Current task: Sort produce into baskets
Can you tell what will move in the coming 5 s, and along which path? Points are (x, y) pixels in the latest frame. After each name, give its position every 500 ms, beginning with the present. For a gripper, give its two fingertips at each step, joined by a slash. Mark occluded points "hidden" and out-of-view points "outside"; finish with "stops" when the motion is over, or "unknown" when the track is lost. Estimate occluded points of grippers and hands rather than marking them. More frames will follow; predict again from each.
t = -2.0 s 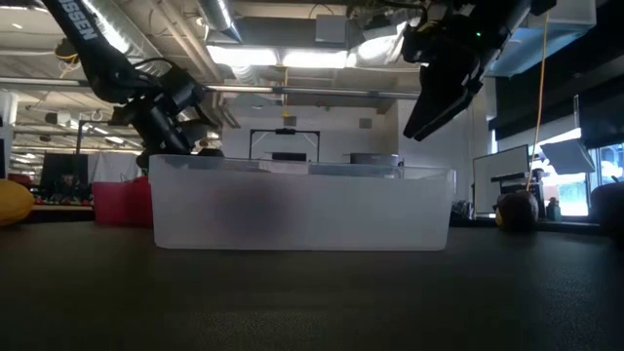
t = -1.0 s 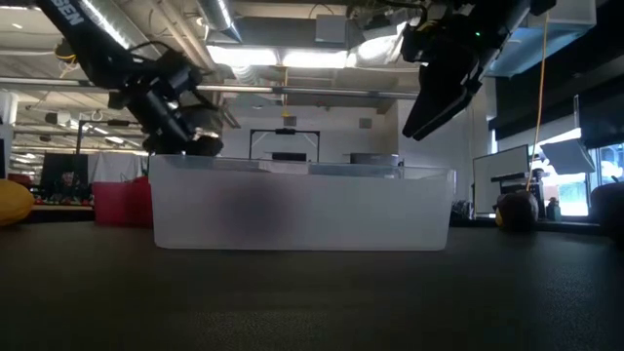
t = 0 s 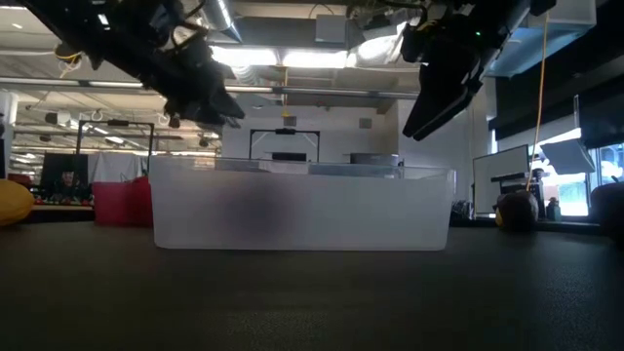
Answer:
yellow lemon: (3, 202) (3, 202) (3, 202) (3, 202) (3, 202) (3, 202) (3, 202) (3, 202) (4, 202) (10, 203) (48, 177)
left gripper: (225, 124)/(245, 117) (229, 103)/(243, 96) (233, 82)/(242, 75) (179, 74)/(186, 69) (105, 133)/(124, 137) (71, 176)/(86, 175) (39, 195)/(53, 193) (16, 206)/(23, 203) (0, 214)/(1, 210) (0, 210)/(4, 206) (46, 175)/(56, 171)
right gripper: (405, 137)/(417, 140) (401, 131)/(412, 138) (397, 125)/(408, 135) (398, 124)/(407, 135) (399, 124)/(406, 135) (400, 124)/(406, 135) (400, 124)/(406, 135) (400, 124)/(405, 134) (401, 124)/(405, 134) (402, 124)/(406, 134) (397, 117)/(402, 128)

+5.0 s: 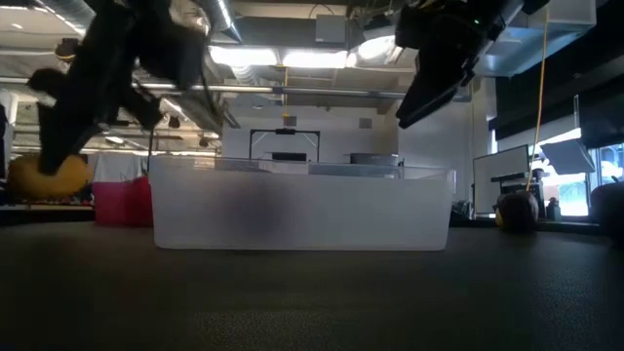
yellow lemon: (48, 177) (151, 122) (222, 95) hidden hidden hidden hidden hidden hidden hidden hidden
left gripper: (46, 175)/(56, 171) (149, 112)/(156, 107) (220, 88)/(228, 84) (254, 108)/(263, 104) (262, 156)/(273, 153) (267, 185)/(281, 182) (258, 172)/(278, 171) (253, 147)/(272, 148) (252, 144)/(269, 144) stops
right gripper: (397, 117)/(402, 128) (389, 106)/(396, 120) (383, 107)/(393, 116) (380, 107)/(392, 115) (378, 107)/(393, 116) (382, 110)/(398, 120) (388, 115)/(404, 122) (410, 129)/(429, 129) (454, 153)/(474, 146) (487, 178)/(514, 163) (496, 189)/(522, 173)

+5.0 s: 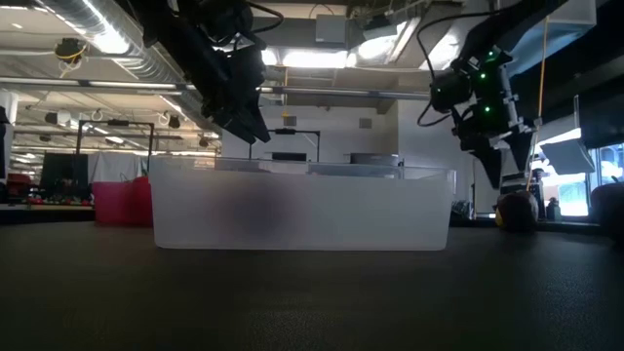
dark red round fruit: (518, 212) (518, 212) (520, 212) (520, 212) (501, 204) (445, 163) (389, 119) (352, 86) (328, 88) (340, 123) (354, 181)
left gripper: (252, 143)/(268, 142) (252, 143)/(268, 142) (253, 143)/(268, 142) (253, 143)/(268, 142) (253, 142)/(268, 141) (252, 137)/(262, 134) (252, 136)/(259, 132) (251, 133)/(254, 129) (225, 111)/(228, 107) (213, 113)/(218, 108) (214, 112)/(219, 107)
right gripper: (496, 189)/(522, 173) (504, 207)/(527, 188) (510, 220)/(530, 203) (510, 220)/(527, 203) (491, 211)/(508, 197) (434, 168)/(453, 162) (375, 113)/(401, 117) (339, 75)/(365, 86) (321, 76)/(343, 87) (340, 115)/(356, 119) (363, 172)/(372, 179)

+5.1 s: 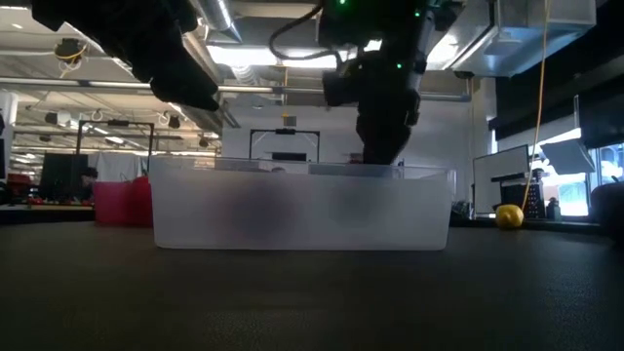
dark red round fruit: (357, 193) (359, 204) (361, 207) (391, 211) (368, 210) (358, 210) stops
right gripper: (367, 183)/(375, 192) (369, 187)/(376, 195) (369, 155)/(373, 159) (382, 136)/(386, 139) (413, 152)/(418, 151) (457, 179)/(463, 171) (475, 190)/(491, 174) (487, 210)/(507, 202) (493, 215)/(510, 207) (497, 222)/(513, 212) (491, 217)/(510, 207)

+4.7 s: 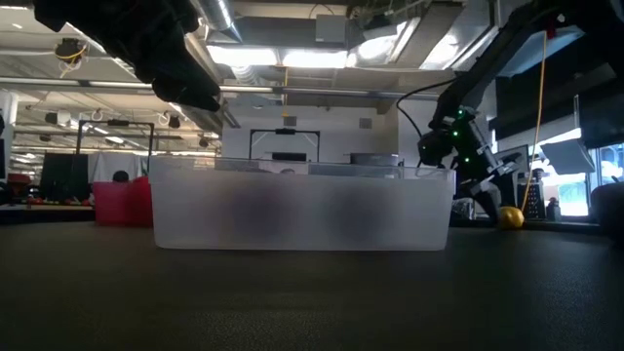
yellow lemon: (510, 217) (510, 216) (510, 216) (503, 210) (487, 198) (438, 166) (388, 152) (365, 150) hidden hidden hidden
right gripper: (498, 223)/(514, 214) (487, 214)/(508, 203) (497, 225)/(513, 212) (492, 219)/(507, 205) (478, 206)/(492, 192) (427, 170)/(443, 161) (376, 149)/(398, 149) (353, 145)/(375, 149) (346, 177)/(366, 181) (345, 200)/(370, 203) (350, 145)/(372, 148)

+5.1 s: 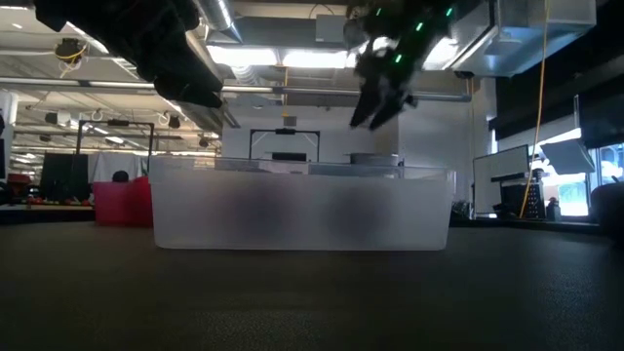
right gripper: (352, 127)/(371, 130) (415, 93)/(433, 99) (462, 75)/(470, 86) (527, 95)/(537, 99) (590, 143)/(608, 144) (617, 179)/(622, 177) (622, 203)/(622, 203) (622, 219)/(622, 220) (622, 225)/(622, 224) (621, 219)/(622, 216) (545, 193)/(563, 183)

